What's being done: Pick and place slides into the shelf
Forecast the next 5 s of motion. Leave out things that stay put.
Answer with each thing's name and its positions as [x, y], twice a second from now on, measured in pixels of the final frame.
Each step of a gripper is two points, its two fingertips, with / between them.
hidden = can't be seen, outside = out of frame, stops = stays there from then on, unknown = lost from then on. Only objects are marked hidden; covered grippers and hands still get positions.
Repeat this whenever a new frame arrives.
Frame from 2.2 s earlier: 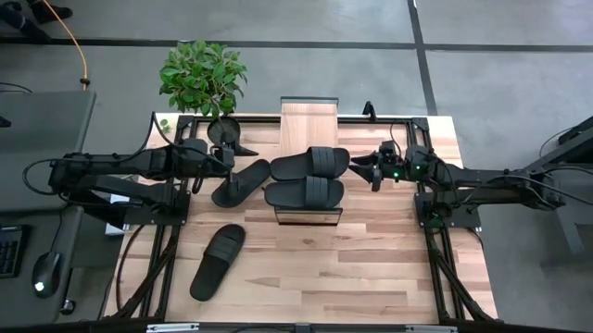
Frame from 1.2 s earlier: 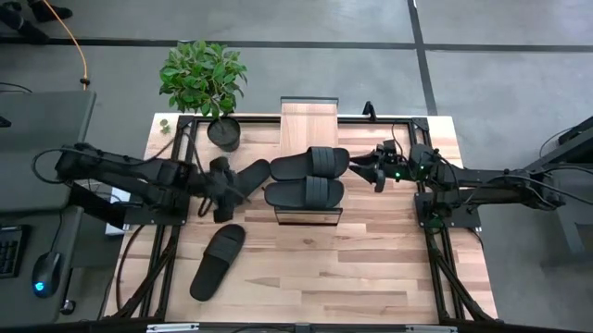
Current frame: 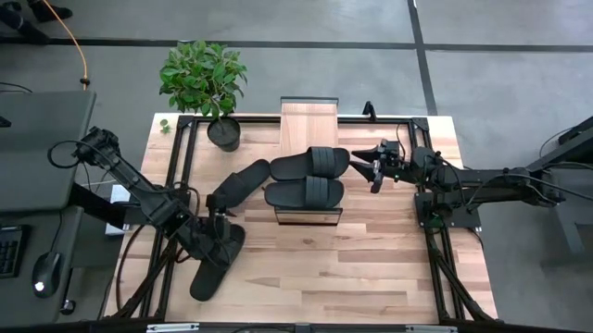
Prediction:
black slide sandal: [218, 262] [218, 262] [218, 262] [218, 262] [218, 262] [218, 262] [218, 261] [218, 261] [219, 259] [222, 252] [226, 248]
robot's left gripper: [236, 217]/[233, 239] [233, 222]/[230, 244] [227, 232]/[223, 254] [225, 242]/[220, 264] [226, 238]/[223, 260] [227, 241]/[224, 261] [220, 232]/[220, 251] [222, 231]/[223, 249] [223, 226]/[225, 244] [226, 223]/[227, 233] [226, 227]/[226, 228]

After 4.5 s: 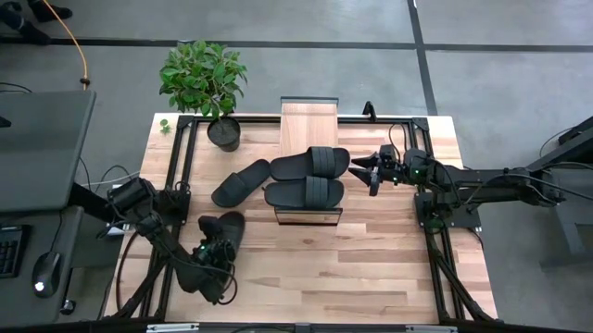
black slide sandal: [222, 252] [226, 248] [229, 244] [233, 240] [251, 213] [252, 209] [248, 216] [245, 223] [242, 222] [248, 203] [254, 154]
robot's left gripper: [226, 223]/[227, 233] [226, 227]/[226, 228] [229, 227]/[229, 228] [237, 221]/[237, 221] [255, 186]/[255, 187] [253, 186]/[253, 187] [249, 203]/[249, 204] [247, 205]/[247, 205] [240, 201]/[240, 202] [244, 185]/[244, 185] [244, 133]/[245, 134]
robot's right gripper: [348, 168]/[351, 161] [348, 168]/[351, 161] [347, 173]/[348, 164] [349, 179]/[348, 169] [350, 180]/[349, 169] [349, 180]/[349, 170] [348, 179]/[349, 169] [348, 179]/[349, 169] [348, 179]/[349, 169] [348, 178]/[349, 169] [344, 181]/[346, 170]

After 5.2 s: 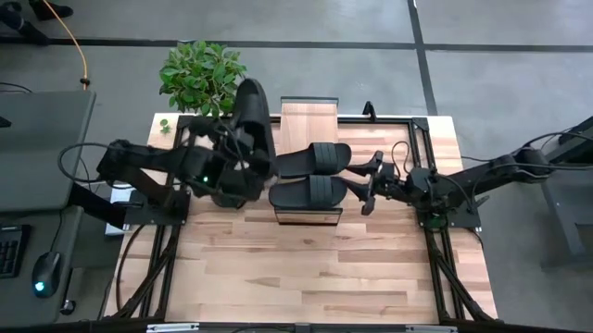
black slide sandal: [256, 130] [274, 128] [287, 130] [298, 135] [300, 137] [299, 137] [299, 137] [299, 136] [298, 136] [301, 123] [301, 120]
robot's left gripper: [240, 112]/[241, 112] [258, 105]/[258, 105] [278, 112]/[278, 112] [292, 117]/[292, 118] [292, 117]/[293, 117] [292, 118]/[293, 119] [292, 118]/[293, 118] [290, 117]/[290, 118] [292, 118]/[292, 118] [298, 110]/[298, 111] [301, 112]/[301, 113]
robot's right gripper: [340, 179]/[343, 167] [314, 181]/[318, 169] [311, 180]/[316, 168] [311, 182]/[315, 170] [311, 183]/[315, 172] [310, 184]/[314, 173] [310, 185]/[313, 174] [310, 190]/[312, 179] [308, 188]/[312, 174] [310, 160]/[317, 148] [311, 155]/[316, 146]

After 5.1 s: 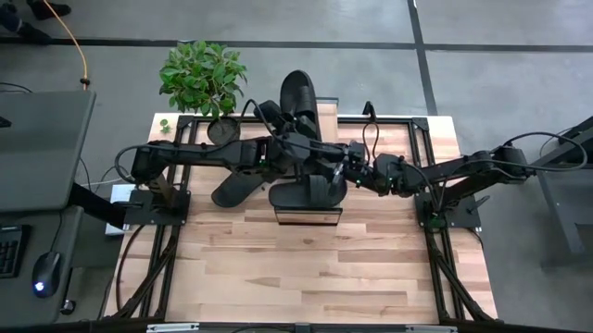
black slide sandal: [301, 119] [301, 121] [302, 122] [304, 121] [310, 115] [313, 108] [303, 104] [303, 120] [305, 130] [312, 135] [310, 139]
robot's left gripper: [301, 113]/[301, 113] [298, 114]/[300, 116] [283, 113]/[294, 127] [266, 139]/[274, 155] [250, 142]/[257, 155] [249, 160]/[254, 172] [244, 165]/[249, 177] stops
robot's right gripper: [311, 155]/[316, 147] [311, 157]/[313, 153] [317, 149]/[319, 145] [339, 133]/[341, 129] [346, 117]/[347, 115] [346, 108]/[346, 107] [334, 103]/[334, 103] [333, 112]/[334, 112] [333, 122]/[333, 122] [343, 128]/[343, 128] [339, 135]/[340, 135]

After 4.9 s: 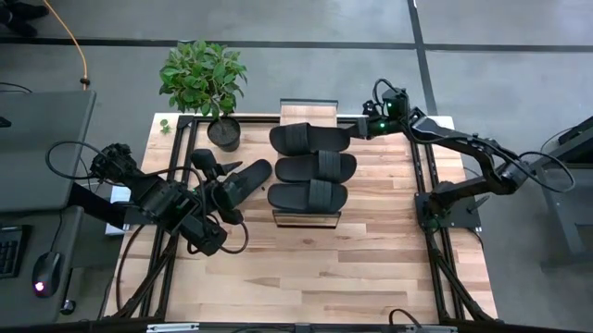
robot's left gripper: [242, 162]/[247, 174] [241, 162]/[246, 174] [241, 164]/[246, 176] [232, 142]/[238, 154] [237, 143]/[241, 155] [236, 149]/[240, 160] [237, 164]/[241, 173] [230, 174]/[233, 184] [229, 174]/[234, 183] [229, 181]/[235, 188] [226, 182]/[232, 187]
robot's right gripper: [339, 135]/[340, 135] [338, 135]/[341, 135] [343, 125]/[347, 125] [348, 113]/[351, 110] [346, 120]/[347, 114] [336, 141]/[335, 132] [326, 167]/[325, 155] [323, 187]/[324, 173] stops

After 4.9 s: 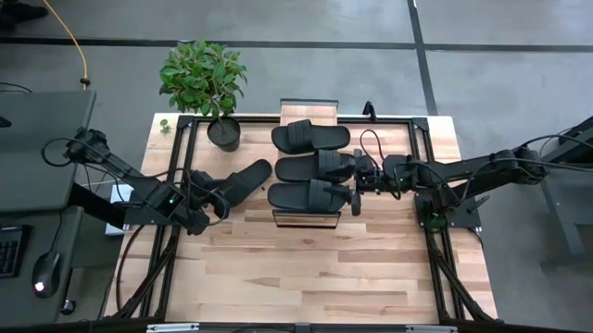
robot's left gripper: [226, 181]/[233, 186] [227, 189]/[233, 194] [228, 191]/[234, 196] [229, 198]/[235, 202] [228, 200]/[234, 204] [227, 197]/[233, 201] [225, 197]/[232, 200] [227, 193]/[233, 197] stops

